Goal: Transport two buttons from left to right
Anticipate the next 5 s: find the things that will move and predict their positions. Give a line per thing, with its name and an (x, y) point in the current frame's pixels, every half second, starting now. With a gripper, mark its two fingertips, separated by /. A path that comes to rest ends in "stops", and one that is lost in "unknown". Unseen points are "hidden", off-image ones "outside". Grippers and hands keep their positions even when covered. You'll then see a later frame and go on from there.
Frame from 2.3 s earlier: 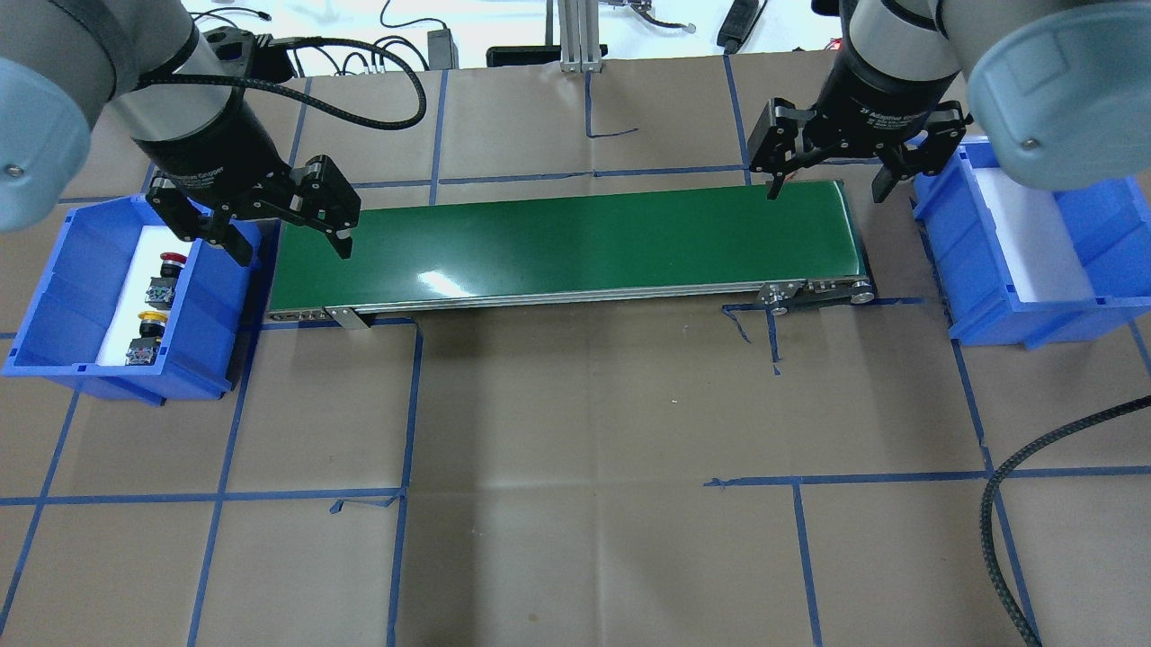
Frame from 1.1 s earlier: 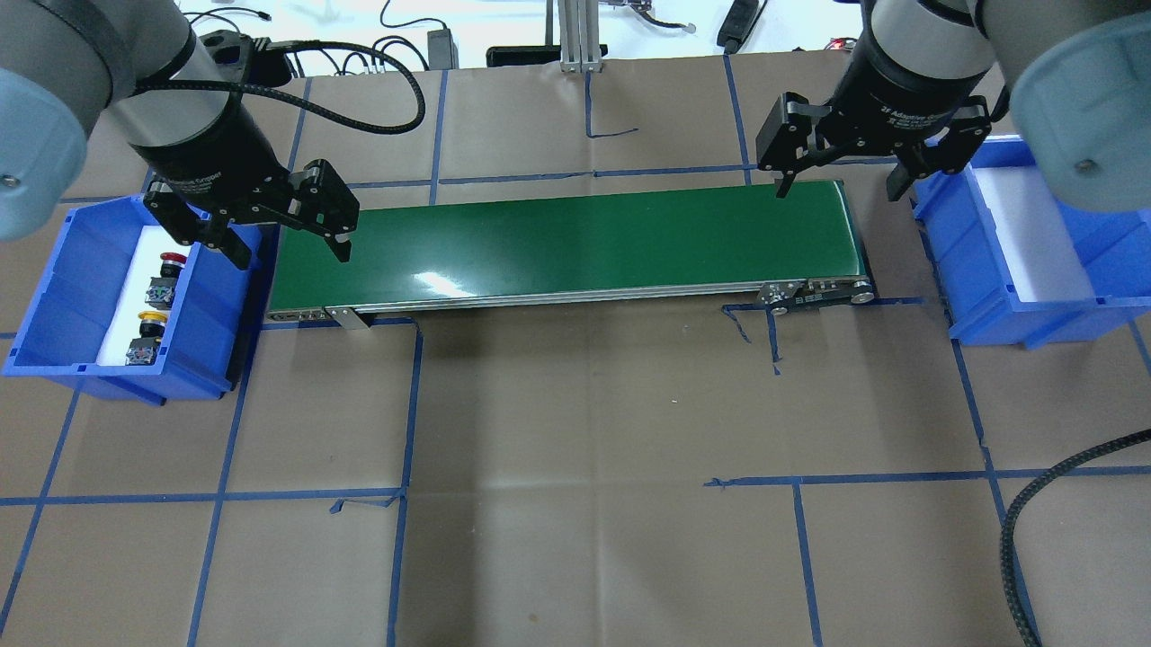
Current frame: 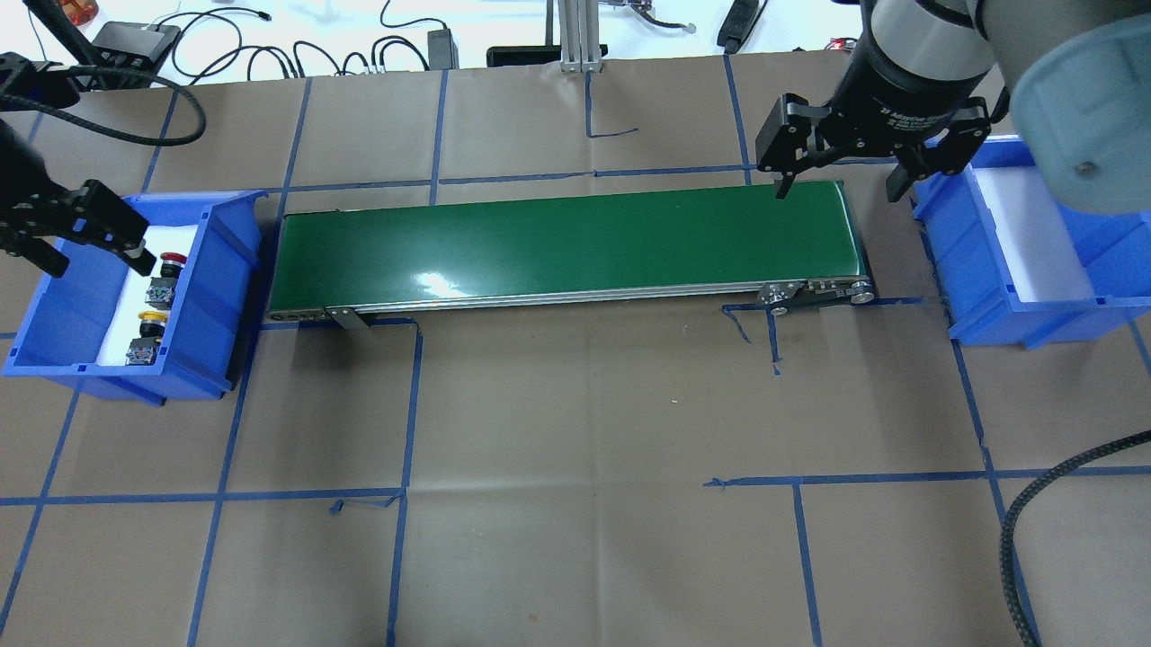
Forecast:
yellow-capped push button: (147, 338) (147, 338) (147, 338) (147, 338) (147, 338) (147, 338) (147, 338) (147, 338) (131, 313) (69, 246) (130, 175)
robot's left gripper: (69, 270)/(150, 268) outside/(60, 300) outside/(66, 309) (28, 315)/(97, 311) (77, 331)/(140, 327) (101, 346)/(163, 342) (122, 354)/(182, 351) (133, 352)/(178, 351) (130, 335)/(157, 335) (58, 261)/(86, 261) (116, 189)/(146, 190)

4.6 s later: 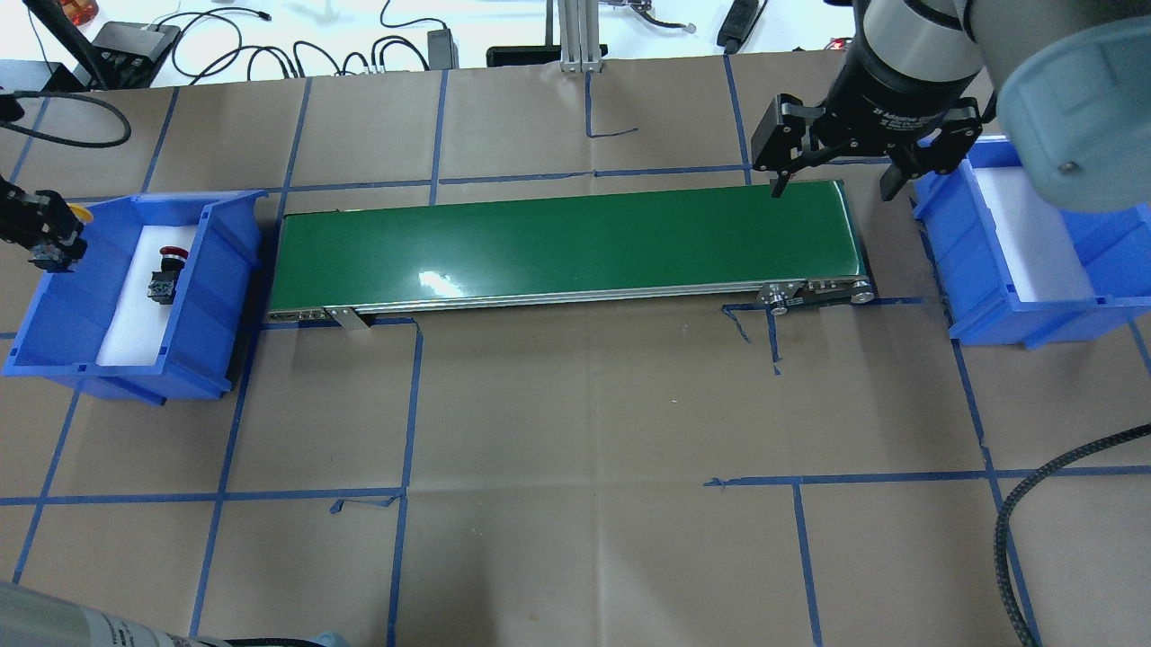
yellow-capped push button: (61, 237) (143, 179) (260, 209) (334, 242) (352, 259) (368, 260) (383, 257) (398, 255) (414, 253) (429, 252) (445, 252)
robot's left gripper: (53, 252)/(82, 252) (134, 185)/(165, 186) (274, 206)/(305, 205) (331, 255)/(358, 255) (328, 265)/(373, 265) (310, 243)/(374, 243) (273, 187)/(344, 186) (230, 152)/(305, 149) (130, 171)/(203, 168) (53, 209)/(117, 211) (66, 245)/(125, 248)

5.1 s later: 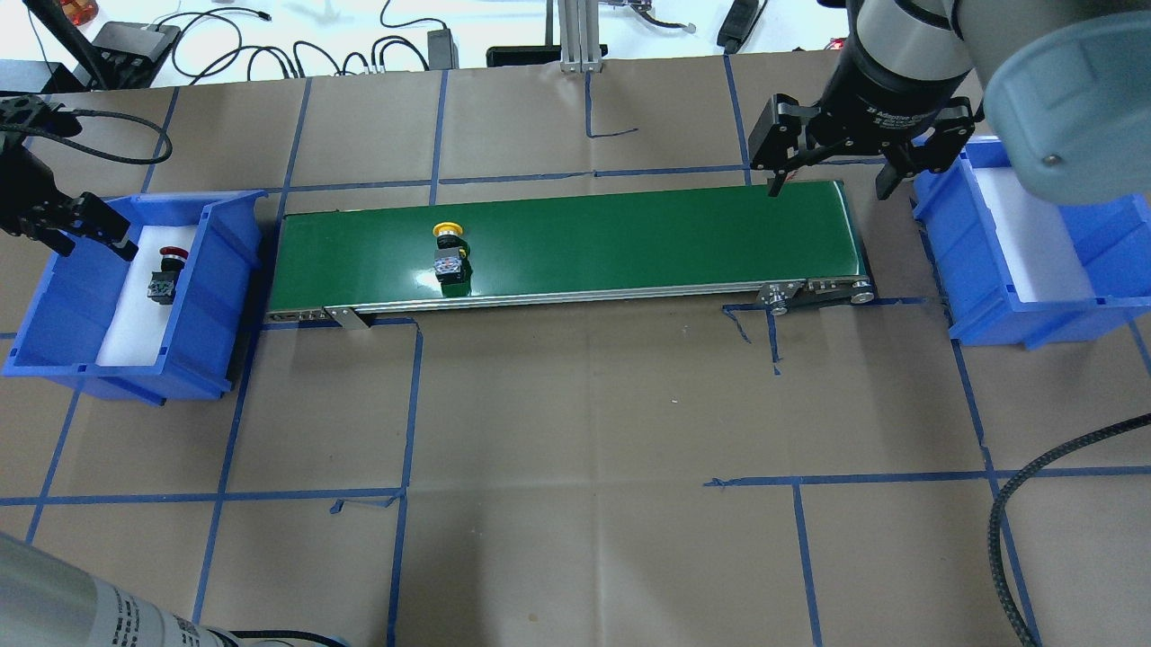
yellow-capped push button: (450, 252) (465, 250) (480, 248) (496, 248) (512, 247) (527, 245) (542, 244) (558, 244) (574, 243) (590, 243) (607, 241)
red-capped push button: (167, 273) (167, 273) (167, 273) (167, 273) (165, 270) (131, 237) (87, 194) (136, 174) (227, 175) (300, 207) (331, 241)
robot's left gripper: (71, 251)/(130, 254) (103, 270)/(160, 274) (127, 281)/(181, 286) (141, 280)/(192, 284) (156, 276)/(181, 278) (125, 238)/(151, 241) (72, 196)/(101, 198) (120, 174)/(150, 177) (214, 176)/(247, 178) (290, 204)/(323, 206) (319, 241)/(349, 243)

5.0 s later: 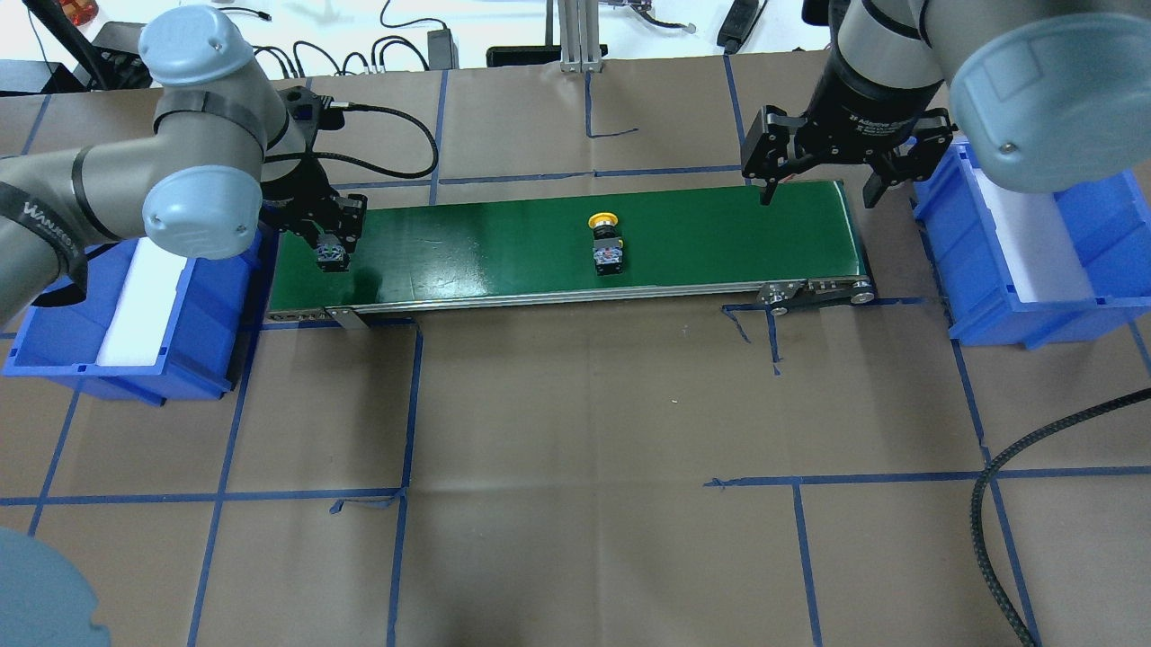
yellow-capped push button: (606, 241) (622, 241) (638, 240) (653, 239) (669, 238) (683, 237) (698, 236) (714, 235) (729, 233) (756, 217) (786, 202)
red-capped push button: (331, 241) (339, 241) (354, 241) (369, 241) (384, 240) (399, 239) (413, 238) (427, 238) (441, 237) (455, 235) (470, 234)
robot's left gripper: (318, 241)/(349, 243) (328, 243)/(358, 245) (332, 239)/(366, 241) (310, 224)/(373, 227) (281, 196)/(353, 197) (247, 228)/(333, 221) (242, 277)/(330, 268) (244, 266)/(334, 258) (244, 263)/(334, 255) (243, 262)/(333, 254) (249, 252)/(339, 245)
robot's right gripper: (768, 195)/(863, 199) (758, 190)/(848, 194) (749, 187)/(834, 190) (736, 184)/(813, 187) (724, 170)/(796, 170) (717, 178)/(786, 178) (713, 192)/(780, 193) (711, 201)/(778, 206) (712, 225)/(777, 230) (726, 239)/(775, 243) (770, 205)/(800, 207)

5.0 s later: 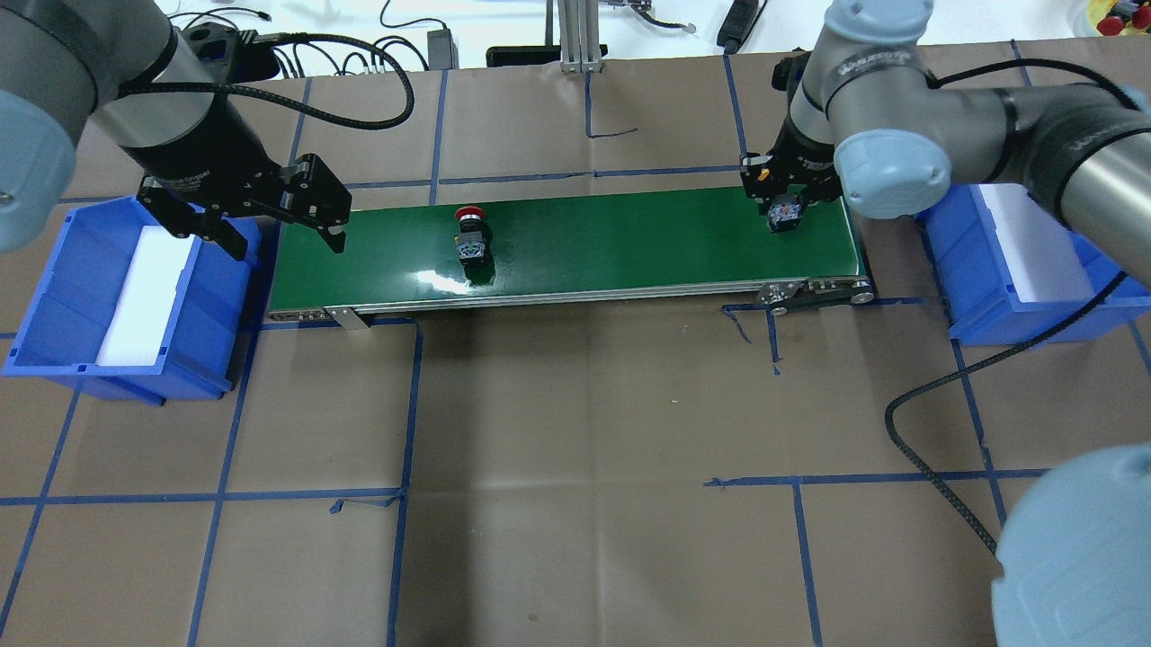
yellow-capped push button: (782, 201) (876, 213) (969, 225) (1046, 240) (1029, 271) stops
red-capped push button: (469, 234) (485, 233) (501, 232) (517, 232) (531, 230) (547, 230) (563, 228) (582, 228) (596, 226) (609, 226) (626, 226)
robot's right gripper: (766, 208)/(796, 210) (932, 142)/(967, 142) (1054, 187)/(1089, 187) (1029, 246)/(1061, 246) (1013, 279)/(1044, 281) (1008, 268)/(1066, 271) (1049, 211)/(1129, 213) (1015, 135)/(1103, 143) (864, 132)/(948, 127) (787, 138)/(868, 133) (760, 152)/(837, 150)

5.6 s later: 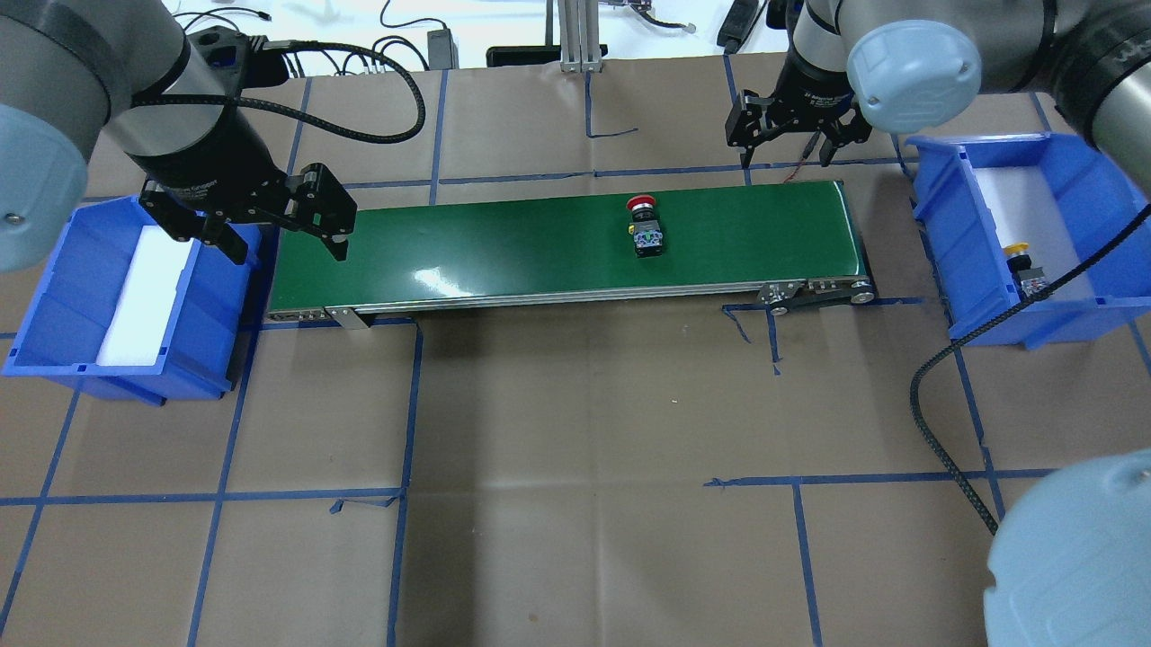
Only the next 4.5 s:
red-capped push button: (644, 225) (657, 223) (676, 223) (692, 222) (708, 221) (721, 221) (727, 220) (770, 197) (933, 169) (1071, 156)
robot's right gripper: (749, 159)/(822, 159) (741, 166)/(812, 168) (729, 181)/(798, 184) (718, 201)/(786, 203) (700, 217)/(767, 220) (696, 226)/(760, 228) (708, 229)/(749, 230) (738, 202)/(768, 203) (913, 141)/(949, 141) (1053, 166)/(1087, 164)

